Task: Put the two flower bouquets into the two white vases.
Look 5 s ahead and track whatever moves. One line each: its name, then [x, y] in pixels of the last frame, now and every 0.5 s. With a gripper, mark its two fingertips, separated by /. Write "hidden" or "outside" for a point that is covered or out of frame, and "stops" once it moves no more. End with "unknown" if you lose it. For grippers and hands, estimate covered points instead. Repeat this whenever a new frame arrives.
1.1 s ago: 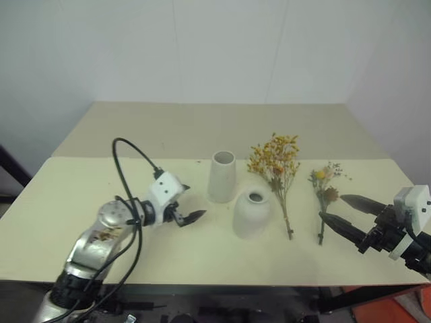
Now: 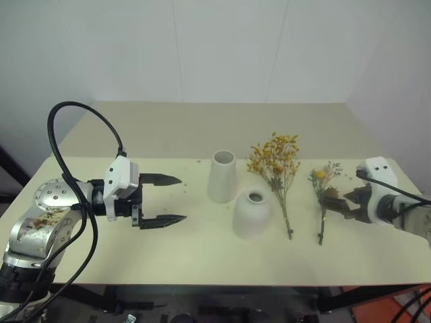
small bouquet with pine cone: [325, 192] [323, 191] [311, 162] [289, 72] [220, 56] [207, 81] [213, 128] stops
yellow flower bouquet: [276, 172] [275, 171] [271, 170] [271, 170] [271, 170] [271, 170] [271, 170] [271, 170] [270, 170] [279, 153] [311, 83]
left gripper: [182, 182]/[187, 217] [193, 182]/[196, 218] [193, 181]/[196, 216] [191, 174]/[195, 208] [188, 165]/[197, 193] [188, 165]/[198, 193] [191, 161]/[201, 191] [213, 172]/[219, 205] [232, 179]/[236, 213] [234, 173]/[242, 203] [229, 172]/[239, 200]
right gripper: [318, 201]/[343, 196] [312, 208]/[325, 202] [313, 182]/[317, 177] [285, 112]/[288, 107] [221, 97]/[226, 95] [209, 121]/[218, 117] [220, 141]/[244, 126] [250, 176]/[272, 164] [274, 204]/[292, 195] [280, 192]/[288, 186] [290, 139]/[294, 135]

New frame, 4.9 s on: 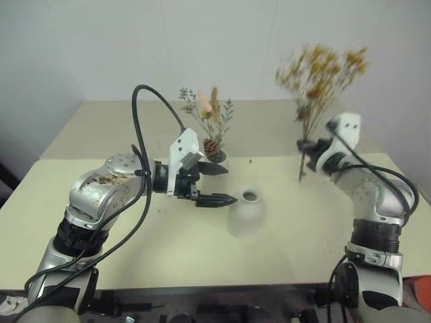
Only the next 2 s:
yellow flower bouquet: [317, 92] [290, 55] [267, 61] [231, 116] [256, 129]
right gripper: [298, 145]/[302, 141] [262, 124]/[267, 122] [242, 138]/[247, 135] [230, 166]/[244, 157] [269, 181]/[287, 164]

